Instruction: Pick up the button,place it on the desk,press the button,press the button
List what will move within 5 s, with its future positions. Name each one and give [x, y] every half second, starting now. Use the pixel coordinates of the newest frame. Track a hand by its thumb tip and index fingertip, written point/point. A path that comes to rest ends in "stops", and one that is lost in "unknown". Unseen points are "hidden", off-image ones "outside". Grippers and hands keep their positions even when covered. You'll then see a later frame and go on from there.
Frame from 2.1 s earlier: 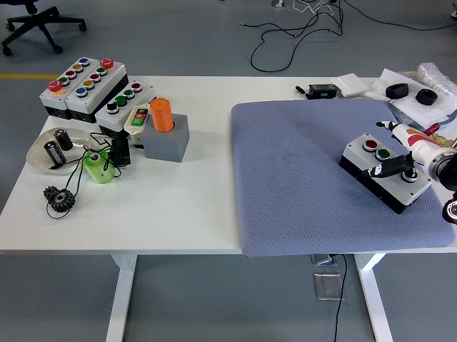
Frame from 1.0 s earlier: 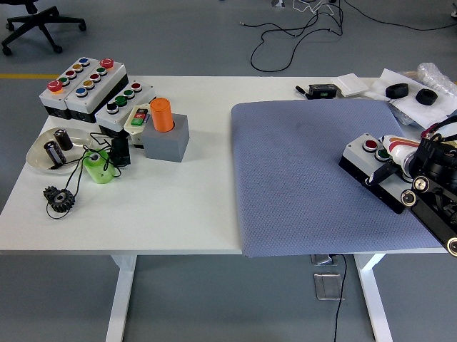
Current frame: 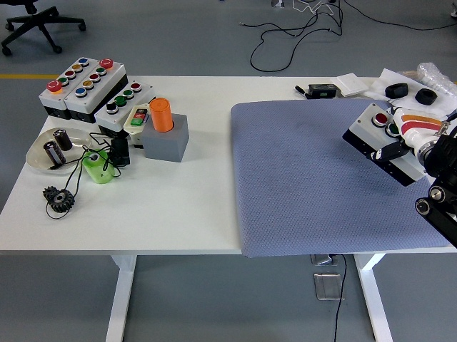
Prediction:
white and black four-button control box: [387, 144] [336, 160] [328, 179] [332, 185] [340, 188] stops
five-fingered robot hand: [372, 157]/[388, 111] [327, 182]/[314, 132] [321, 201]/[300, 154] [325, 207]/[303, 161] [332, 209]/[312, 164] [327, 211]/[319, 167] [325, 207]/[312, 161] [325, 202]/[307, 149] [326, 192]/[315, 141] [328, 190]/[328, 145] [329, 203]/[334, 169]

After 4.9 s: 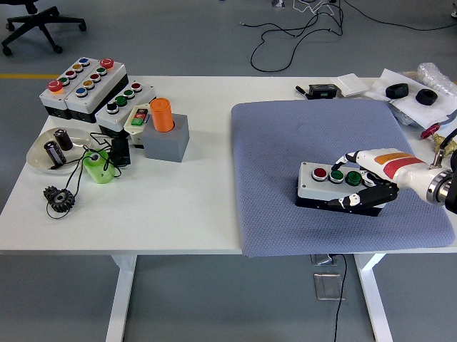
five-fingered robot hand: [328, 204]/[333, 169] [332, 202]/[338, 172] [333, 203]/[338, 172] [331, 207]/[337, 175] [328, 197]/[334, 165] [313, 204]/[319, 171] [311, 207]/[318, 173] [313, 202]/[318, 170] [350, 133]/[357, 116] [408, 102]/[396, 110] [427, 88]/[412, 97]

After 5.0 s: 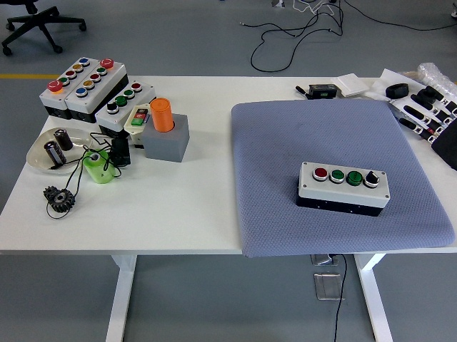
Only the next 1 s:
five-fingered robot hand: [427, 88]/[412, 97] [444, 91]/[427, 98] [454, 95]/[442, 101]

